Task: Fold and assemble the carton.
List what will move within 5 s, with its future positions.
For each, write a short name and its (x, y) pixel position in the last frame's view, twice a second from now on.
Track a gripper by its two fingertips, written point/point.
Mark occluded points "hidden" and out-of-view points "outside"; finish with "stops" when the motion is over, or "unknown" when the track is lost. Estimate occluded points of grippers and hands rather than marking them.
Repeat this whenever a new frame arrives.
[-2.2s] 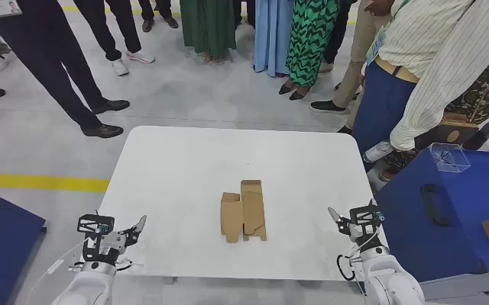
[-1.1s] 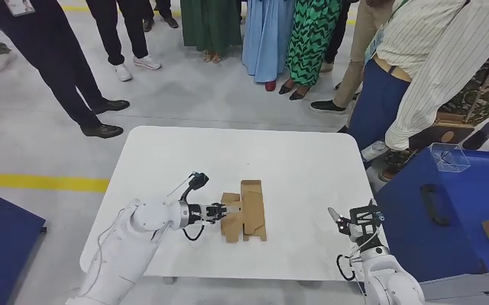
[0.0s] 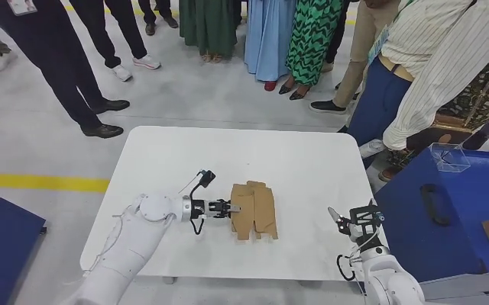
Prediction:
brown cardboard carton: (254, 210) (259, 218) (263, 226) (268, 222) (272, 217) (268, 203) (254, 188) (261, 195) (289, 172) (290, 169) (277, 188)
robot's left gripper: (241, 208)/(241, 208) (243, 224)/(243, 224) (247, 228)/(247, 228) (248, 225)/(248, 225) (209, 214)/(211, 203) (191, 218)/(193, 203) stops
robot's right gripper: (326, 209)/(371, 201) (317, 211)/(355, 201) (310, 213)/(295, 223) (278, 215)/(274, 220) (286, 210)/(286, 211) (285, 202)/(285, 202) (271, 207)/(270, 206) (282, 181)/(281, 181) (298, 173)/(297, 174) (322, 171)/(321, 172) (302, 191)/(301, 190)

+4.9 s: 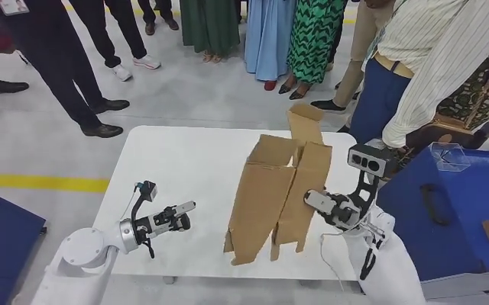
brown cardboard carton: (278, 190) (271, 181) (263, 156) (274, 153) (260, 181) (255, 201) (283, 181) (296, 160) (246, 192) (240, 207) (234, 220)
robot's left gripper: (191, 218)/(193, 203) (191, 218)/(193, 203) (191, 218)/(193, 203) (191, 218)/(193, 203) (191, 218)/(193, 203) (191, 218)/(193, 203) (191, 218)/(193, 203) (191, 218)/(193, 203) (191, 218)/(193, 203) (166, 185)/(157, 176) (203, 221)/(203, 226)
robot's right gripper: (306, 195)/(305, 195) (292, 193)/(291, 193) (274, 171)/(274, 170) (283, 173)/(283, 172) (281, 168)/(282, 167) (276, 206)/(276, 206) (304, 183)/(304, 182) (290, 159)/(290, 158) (266, 193)/(266, 193) (268, 192)/(268, 192) (247, 221)/(247, 221)

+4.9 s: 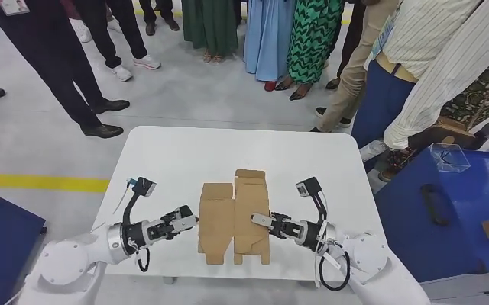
brown cardboard carton: (235, 219) (231, 224) (227, 229) (224, 235) (227, 241) (245, 211) (249, 202) stops
robot's left gripper: (195, 215)/(195, 220) (211, 221)/(211, 222) (208, 220)/(208, 220) (209, 233)/(209, 233) (211, 234)/(211, 234) (211, 227)/(208, 235) (181, 188)/(192, 231) (214, 198)/(239, 253) (237, 229)/(255, 302) (247, 222)/(267, 289) (244, 218)/(265, 284)
robot's right gripper: (250, 216)/(250, 216) (241, 225)/(241, 225) (249, 229)/(245, 226) (286, 182)/(262, 208) (257, 195)/(248, 207) (266, 175)/(266, 175) (281, 169)/(281, 169) (271, 174)/(271, 174) (261, 174)/(261, 174) (254, 182)/(253, 182) (251, 182)/(251, 182)

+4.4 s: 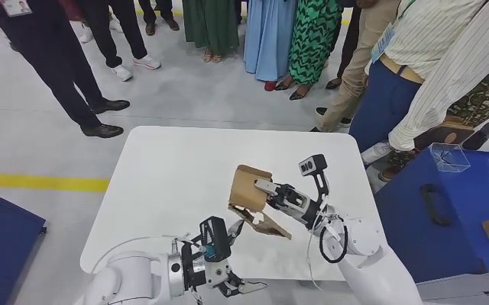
brown cardboard carton: (254, 204) (253, 203) (252, 201) (254, 197) (261, 191) (267, 184) (270, 184) (266, 194) (264, 198) (255, 199) (248, 195)
robot's left gripper: (246, 224)/(266, 292) (244, 217)/(266, 282) (241, 217)/(263, 282) (229, 215)/(251, 277) (222, 210)/(246, 270) (187, 170)/(233, 225) (194, 170)/(238, 213) (204, 174)/(251, 218) (204, 168)/(252, 209) (222, 174)/(245, 195) (231, 182)/(231, 182)
robot's right gripper: (254, 181)/(254, 181) (252, 182)/(252, 182) (251, 179)/(251, 180) (270, 161)/(270, 161) (276, 157)/(275, 157) (282, 144)/(282, 145) (270, 160)/(270, 160) (264, 171)/(264, 171) (267, 170)/(266, 170) (260, 171)/(260, 171) (259, 170)/(255, 175)

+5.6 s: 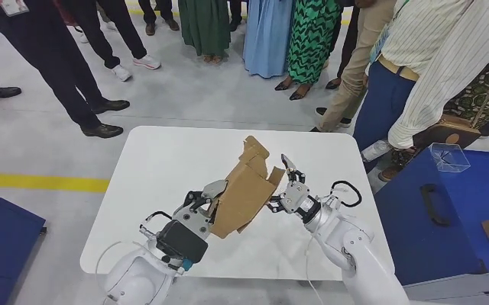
brown cardboard carton: (245, 191) (224, 176) (241, 194) (258, 212) (264, 213) (267, 217) (270, 220) (280, 211) (282, 198) (282, 207) (279, 218)
robot's left gripper: (228, 180)/(228, 180) (209, 160)/(209, 160) (241, 193)/(242, 192) (248, 200)/(248, 200) (257, 212)/(257, 212) (261, 223)/(261, 222) (263, 227)/(263, 226) (259, 225)/(259, 219) (212, 193)/(192, 161) (224, 207)/(198, 200) (242, 218)/(234, 207)
robot's right gripper: (284, 154)/(248, 194) (352, 130)/(304, 167) (356, 131)/(302, 173) (332, 183)/(293, 209) (324, 185)/(286, 215) (317, 172)/(283, 209) (283, 203)/(280, 209) (287, 196)/(287, 197) (294, 186)/(294, 186) (290, 213)/(290, 213) (288, 219)/(288, 219)

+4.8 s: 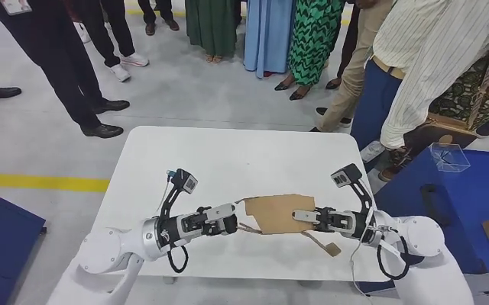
brown cardboard carton: (280, 216) (277, 221) (276, 222) (277, 219) (276, 225) (283, 211) (293, 204) (288, 206) (282, 213) stops
robot's left gripper: (239, 217)/(231, 207) (243, 218)/(236, 205) (227, 192)/(208, 181) (242, 208)/(235, 197) (251, 217)/(239, 215) (239, 206)/(224, 205) (221, 206)/(217, 193) (241, 224)/(246, 220) (245, 223)/(258, 212) (247, 223)/(261, 213) (235, 209)/(243, 199)
robot's right gripper: (291, 214)/(291, 214) (284, 224)/(284, 224) (284, 221)/(284, 221) (288, 214)/(288, 214) (281, 225)/(281, 225) (293, 209)/(293, 209) (312, 195)/(312, 196) (303, 199)/(303, 200) (296, 206)/(296, 206) (292, 206)/(292, 207) (292, 206)/(292, 207)

